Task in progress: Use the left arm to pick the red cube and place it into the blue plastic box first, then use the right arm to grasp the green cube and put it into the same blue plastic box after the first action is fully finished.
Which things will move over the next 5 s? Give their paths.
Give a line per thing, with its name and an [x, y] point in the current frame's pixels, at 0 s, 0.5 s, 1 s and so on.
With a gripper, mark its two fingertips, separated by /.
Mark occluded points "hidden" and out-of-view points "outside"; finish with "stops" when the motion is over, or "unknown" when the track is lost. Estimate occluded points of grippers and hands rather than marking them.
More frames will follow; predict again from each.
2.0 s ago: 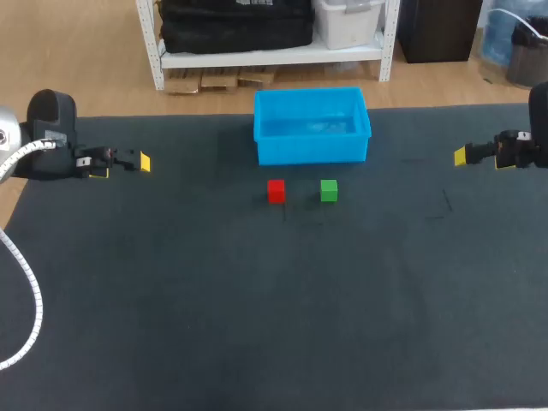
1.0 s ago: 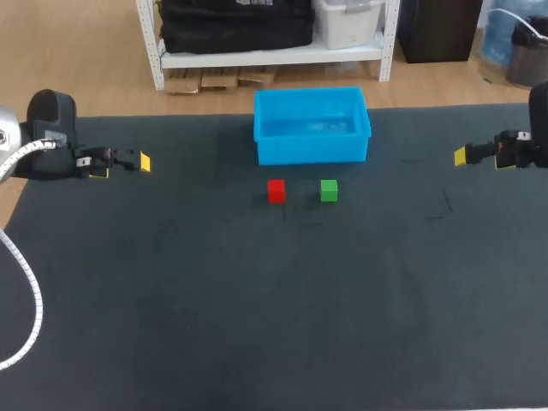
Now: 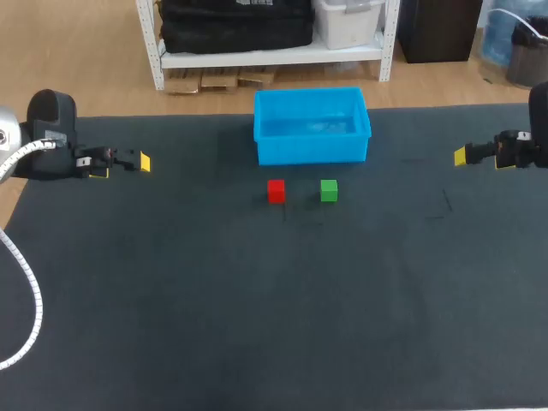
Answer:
robot's left gripper: [107, 173]/[145, 168] [106, 179]/[145, 172] [139, 168]/[182, 158] [157, 158]/[201, 151] [157, 157]/[201, 150] [190, 154]/[236, 149] [218, 152]/[263, 147] [237, 157]/[282, 155] [245, 160]/[290, 158] [251, 169]/[295, 168] [255, 181]/[300, 179]

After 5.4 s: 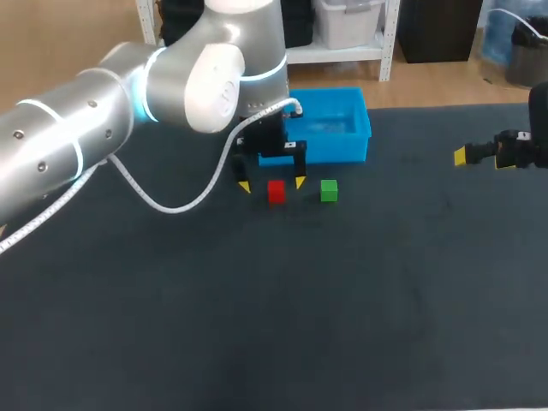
red cube: [276, 191] [276, 191] [276, 183] [276, 176] [275, 165] [269, 140] [264, 123] [260, 117] [262, 111] [269, 109] [277, 109]
robot's left gripper: [248, 190]/[293, 186] [245, 197]/[289, 193] [257, 197]/[276, 195] [261, 194]/[276, 193] [267, 167]/[282, 166] [259, 134]/[276, 135] [255, 122]/[270, 124] [252, 122]/[266, 125] [255, 114]/[269, 117] [267, 108]/[279, 111] [273, 112]/[285, 115]

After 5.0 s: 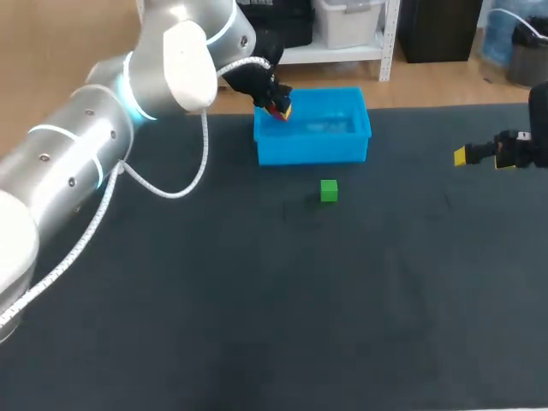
red cube: [277, 109] [280, 115] [284, 122] [289, 131] [294, 139] stops
robot's left gripper: [273, 112]/[285, 115] [275, 118]/[287, 121] [273, 116]/[292, 120] [272, 94]/[307, 105] [248, 92]/[285, 102] [230, 108]/[269, 119] [208, 148]/[248, 159] [183, 161]/[222, 173] [190, 155]/[227, 168] stops
robot's right gripper: [457, 162]/[496, 165] [457, 162]/[496, 165] [457, 162]/[496, 165] [457, 162]/[496, 165] [457, 162]/[496, 165] [457, 162]/[496, 165] [457, 162]/[496, 165] [457, 162]/[496, 165] [457, 162]/[496, 165] [457, 162]/[496, 163] [417, 146]/[460, 145]

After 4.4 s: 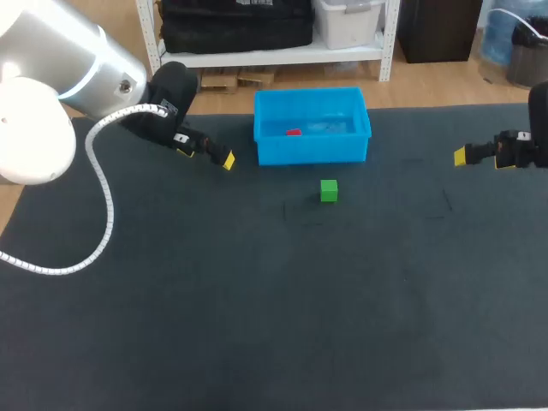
green cube: [329, 191] [329, 191] [329, 191] [329, 191] [329, 191] [329, 191] [329, 191] [329, 191] [329, 189] [331, 186] [334, 168]
robot's right gripper: [457, 162]/[496, 165] [430, 148]/[472, 148] [356, 158]/[402, 151] [341, 157]/[388, 148] [341, 161]/[389, 157] [320, 171]/[368, 166] [317, 181]/[362, 178] [314, 193]/[358, 188] [308, 195]/[352, 189] [323, 194]/[340, 192] [325, 159]/[341, 158]

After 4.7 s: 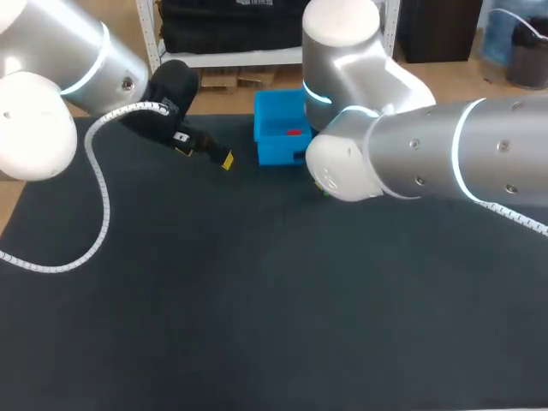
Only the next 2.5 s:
green cube: [331, 184] [336, 157] [340, 130] [342, 128] [340, 119] [336, 110]
robot's right gripper: [325, 187]/[340, 185] [332, 137]/[348, 137] [329, 131]/[346, 133] [331, 129]/[347, 132] [333, 118]/[349, 120] [325, 107]/[340, 109]

